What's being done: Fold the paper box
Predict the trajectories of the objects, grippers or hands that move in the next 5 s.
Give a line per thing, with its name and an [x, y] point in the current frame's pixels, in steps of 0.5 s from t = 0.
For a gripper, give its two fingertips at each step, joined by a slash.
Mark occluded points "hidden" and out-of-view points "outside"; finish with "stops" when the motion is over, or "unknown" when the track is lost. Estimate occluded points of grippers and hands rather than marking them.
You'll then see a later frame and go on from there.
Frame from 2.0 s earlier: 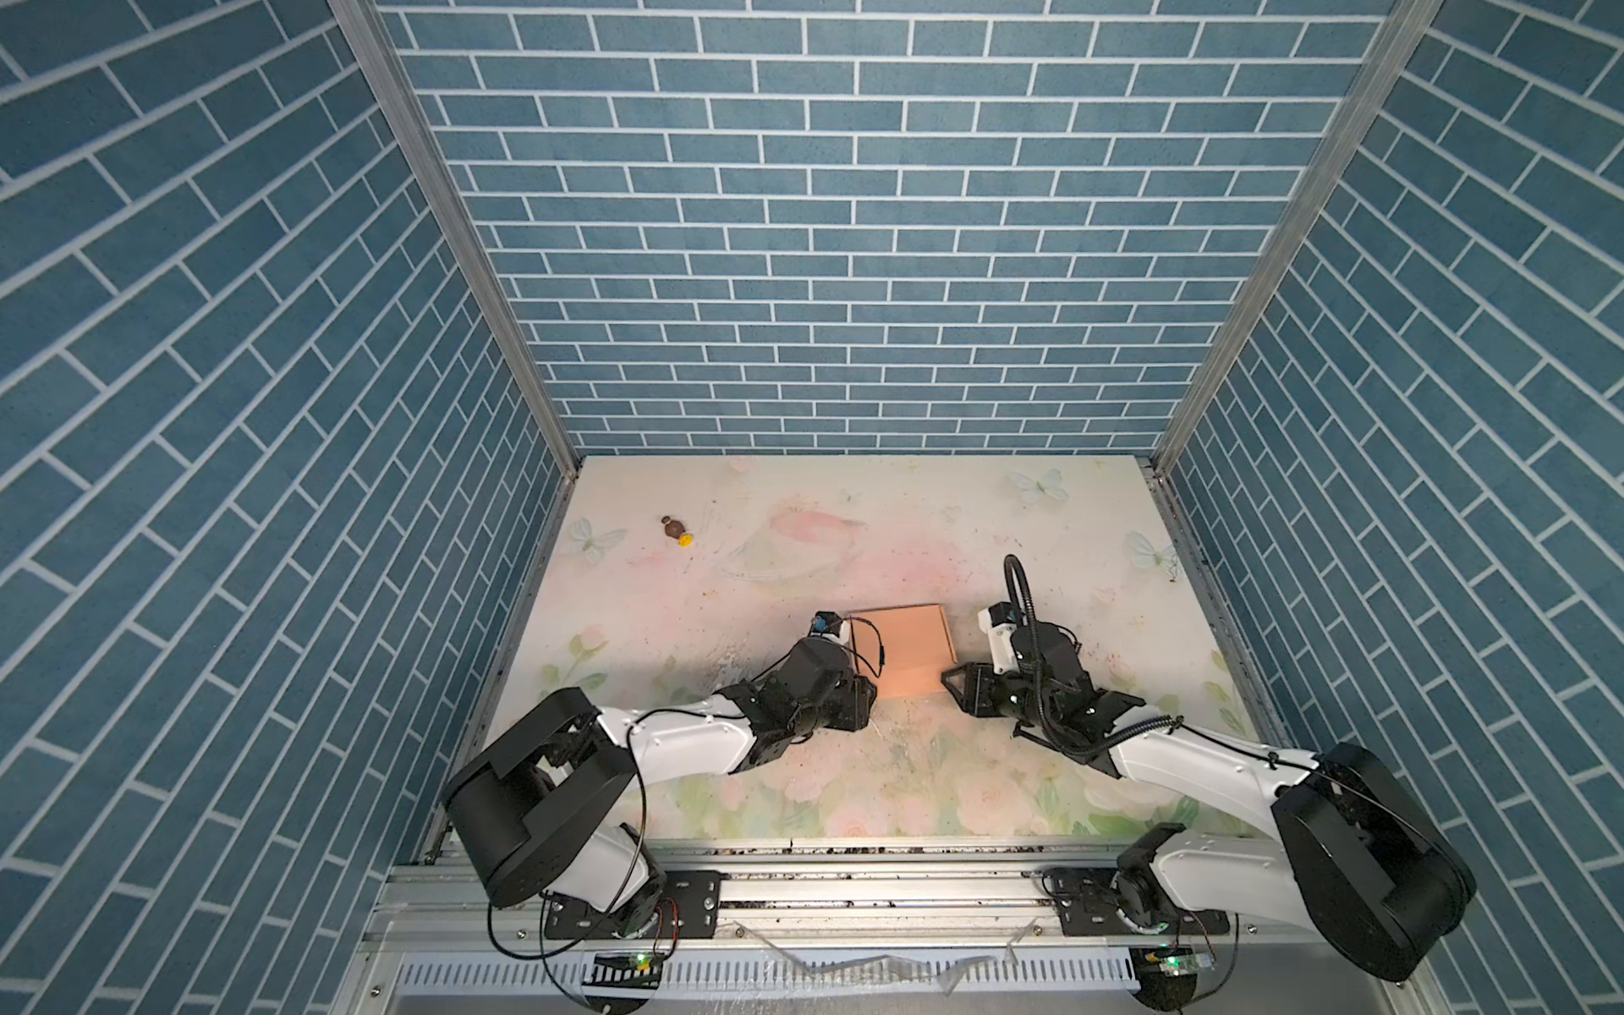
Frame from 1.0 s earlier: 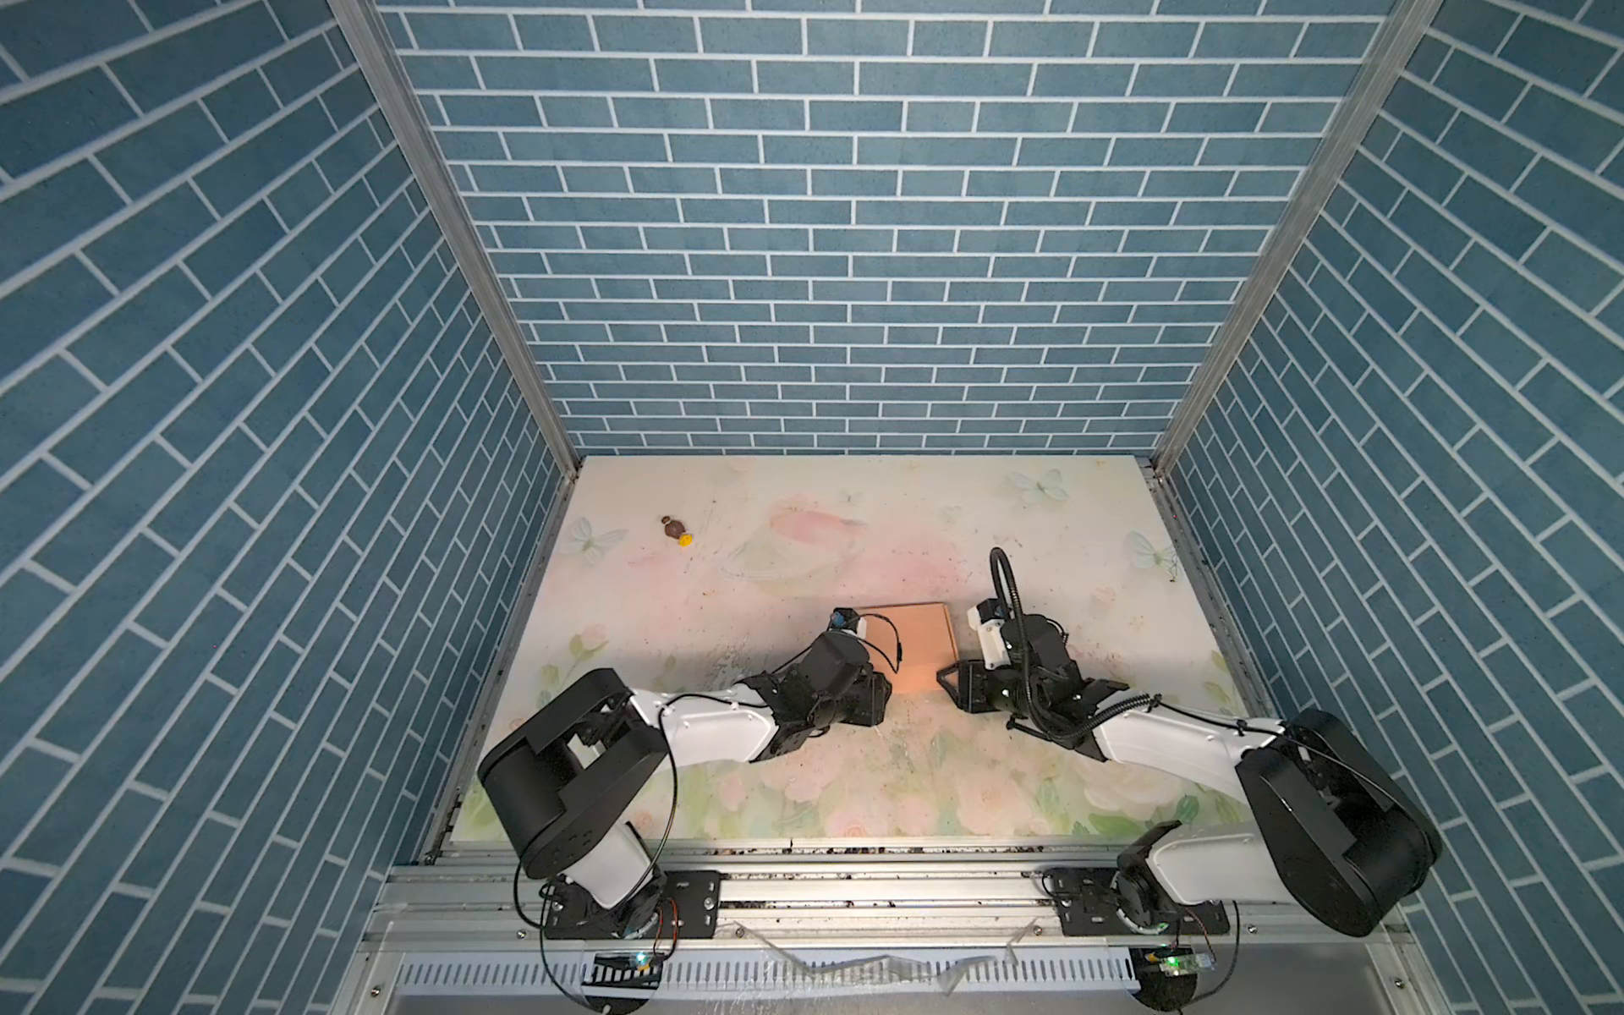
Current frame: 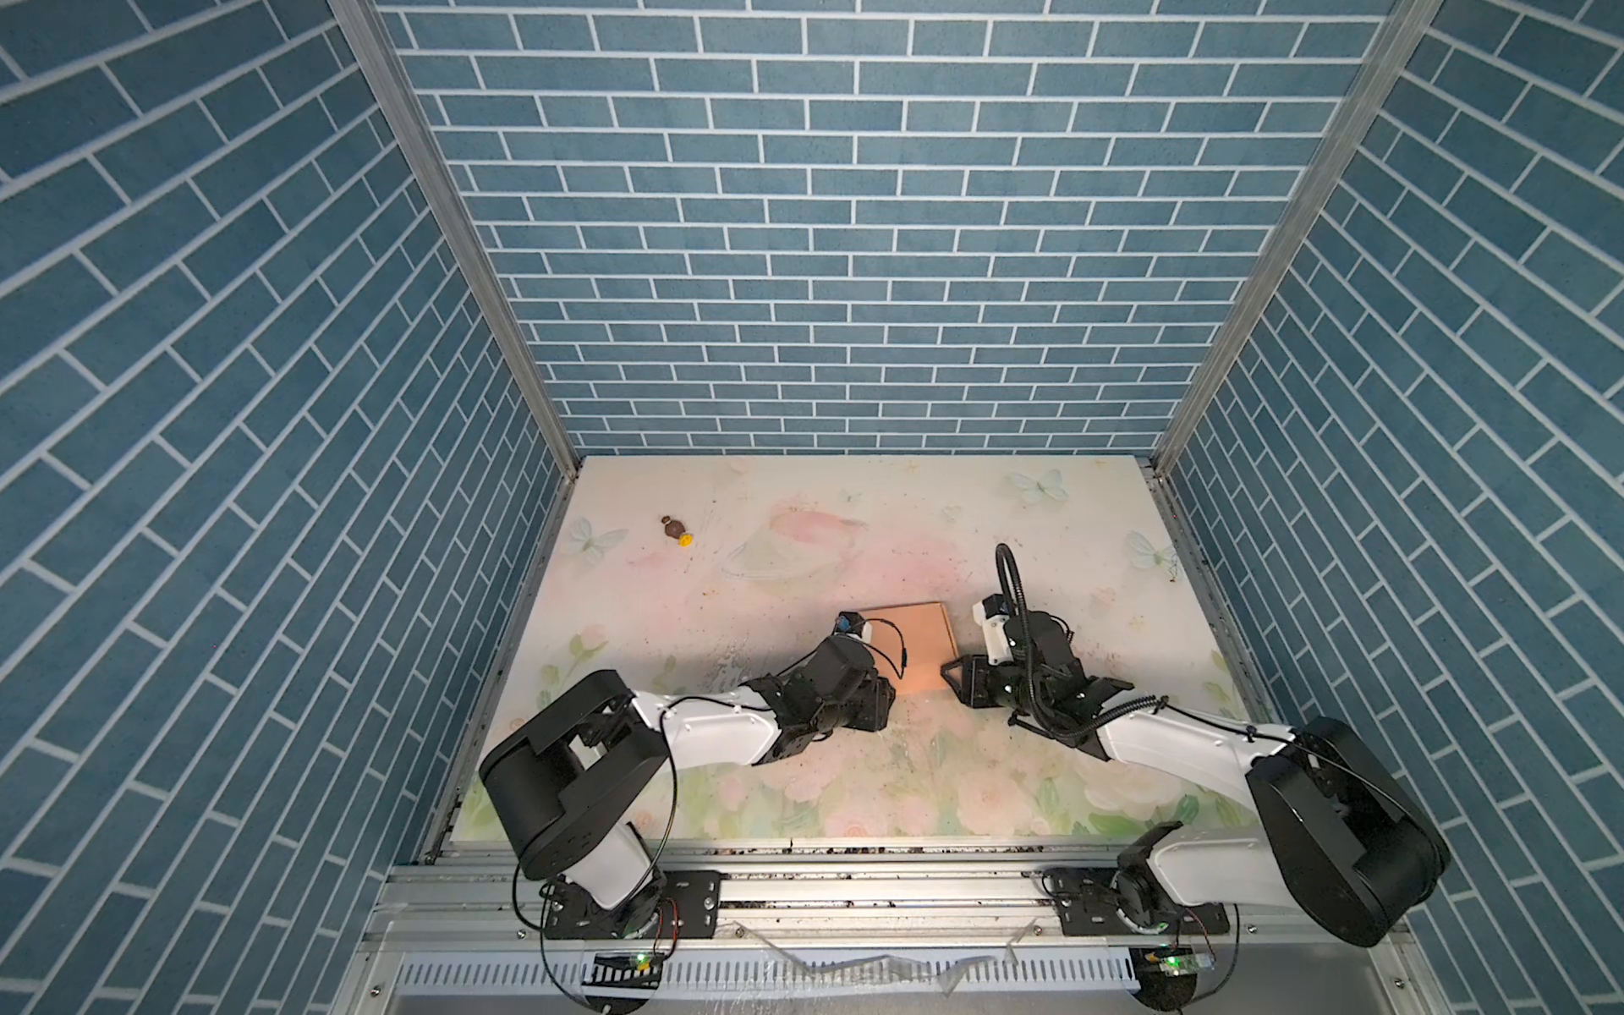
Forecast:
robot's left gripper: [863, 690]/[894, 695] [862, 689]/[893, 694] [860, 689]/[892, 693] [859, 689]/[891, 694] [847, 686]/[879, 690] [825, 668]/[858, 671] [807, 628]/[840, 627] [806, 623]/[839, 623] [818, 630]/[850, 632] [838, 651]/[869, 654] [853, 655]/[883, 660]
robot's right gripper: [942, 671]/[960, 671] [947, 679]/[963, 679] [949, 680]/[958, 679] [949, 679]/[958, 679] [953, 678]/[962, 678] [946, 662]/[956, 662] [957, 666]/[967, 666] [972, 668]/[982, 668] stops

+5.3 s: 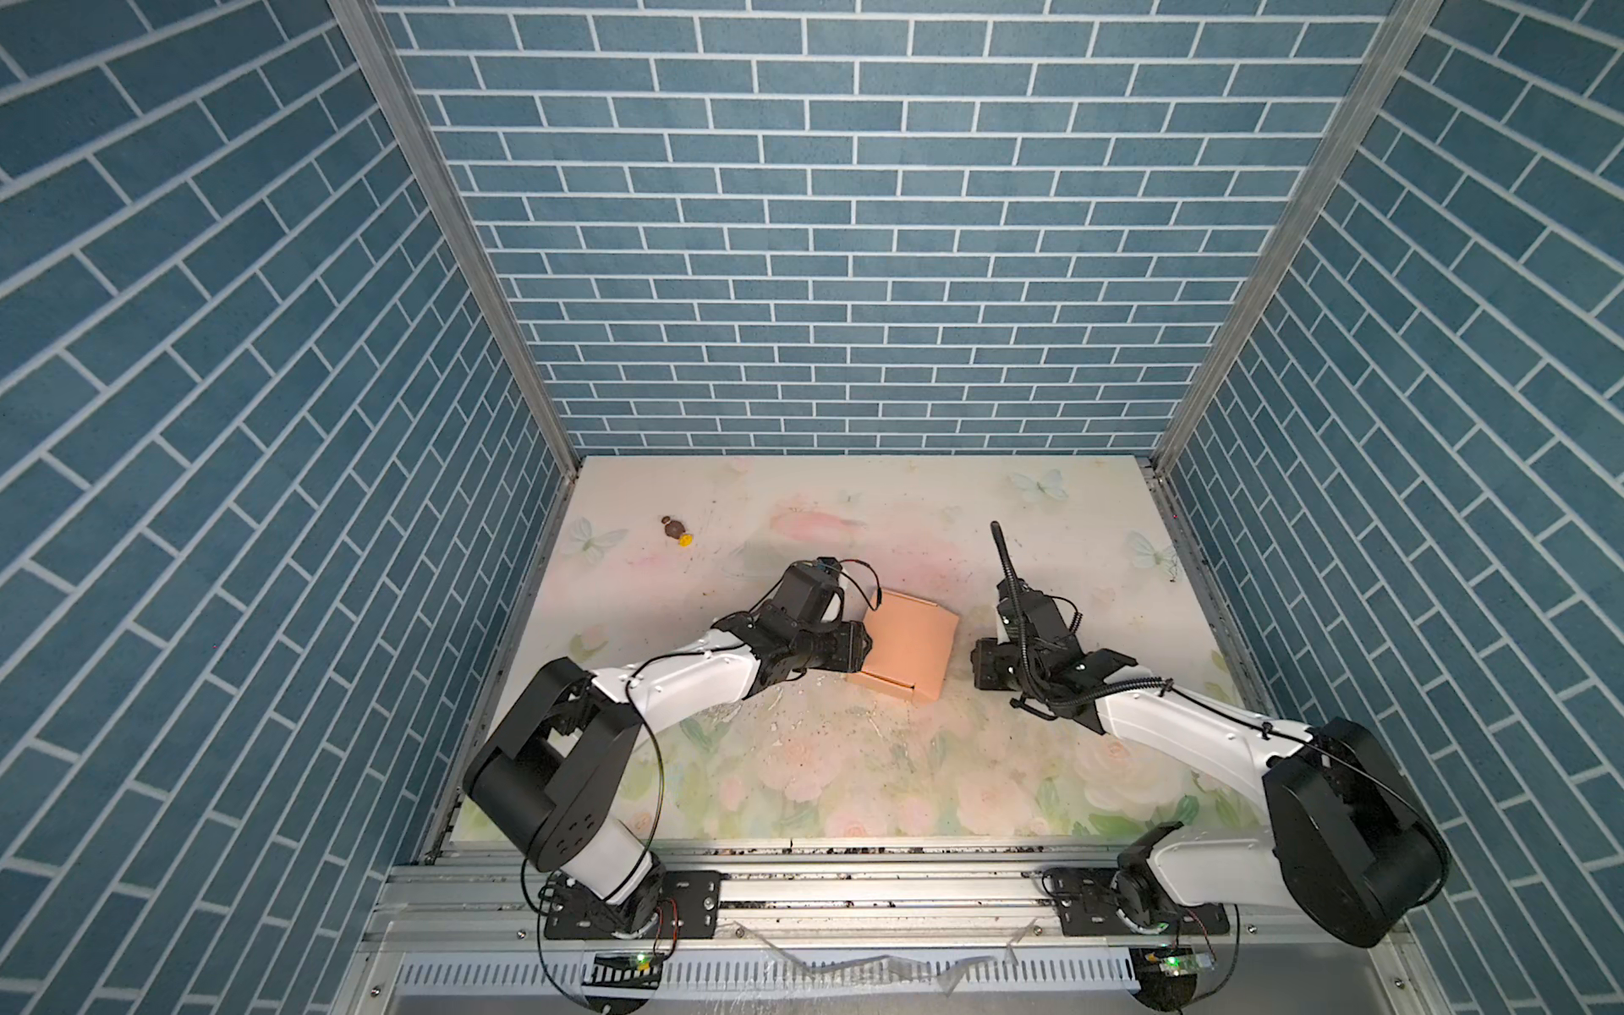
robot's left gripper: [839, 641]/[870, 644] [812, 622]/[844, 623] [827, 635]/[858, 639] [845, 635]/[875, 640] [851, 633]/[880, 637] [854, 631]/[883, 635] [857, 635]/[886, 638] [862, 650]/[891, 654] [856, 655]/[886, 657] [847, 663]/[878, 666] [805, 659]/[857, 664]
robot's right gripper: [973, 656]/[985, 656] [964, 642]/[976, 643] [964, 643]/[976, 644] [953, 643]/[964, 643] [947, 646]/[958, 647] [950, 648]/[961, 650] [974, 652]/[987, 655] [972, 669]/[984, 673] [953, 668]/[964, 672] [952, 667]/[968, 673] [986, 635]/[1027, 644]

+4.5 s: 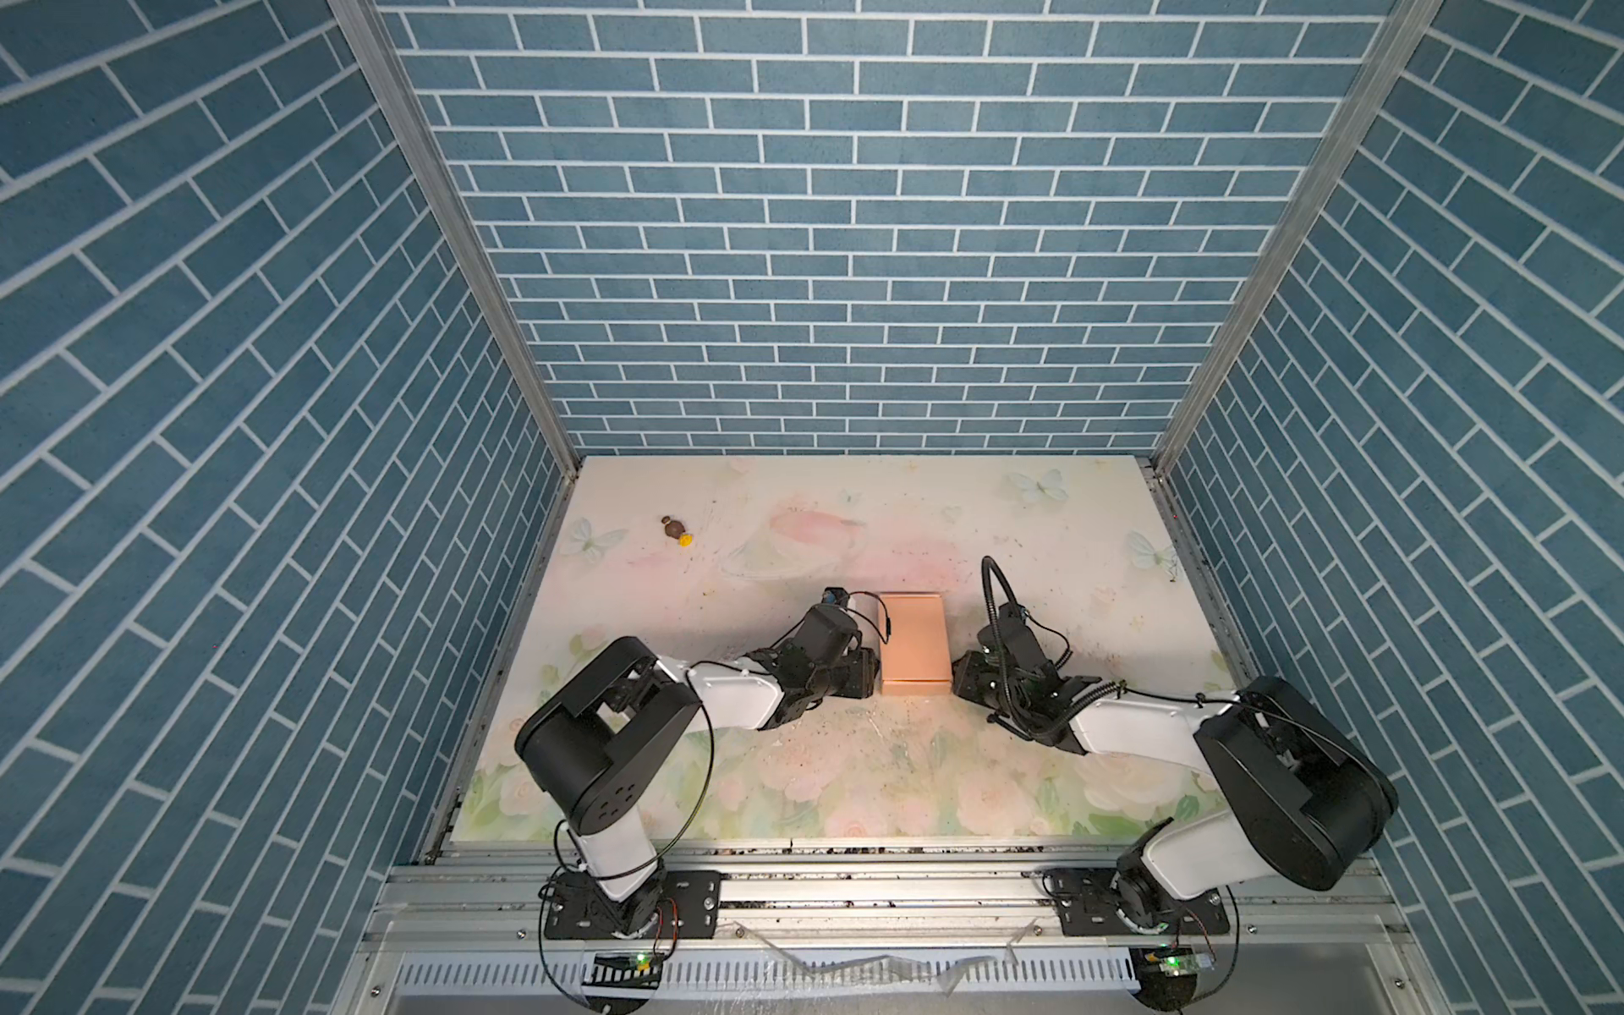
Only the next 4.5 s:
robot's left gripper: [847, 663]/[878, 666] [805, 659]/[857, 664] [720, 611]/[791, 613] [643, 556]/[718, 548] [624, 591]/[689, 577] [623, 608]/[687, 604] [622, 598]/[684, 593] [634, 607]/[694, 606] [639, 590]/[700, 591] [639, 590]/[700, 591]
robot's right gripper: [952, 667]/[968, 673] [986, 635]/[1027, 644] [1042, 595]/[1099, 603] [1090, 613]/[1150, 626] [1109, 606]/[1169, 624] [1126, 615]/[1185, 637] [1115, 620]/[1172, 639] [1118, 602]/[1175, 621] [1095, 583]/[1157, 595] [1089, 592]/[1150, 602]

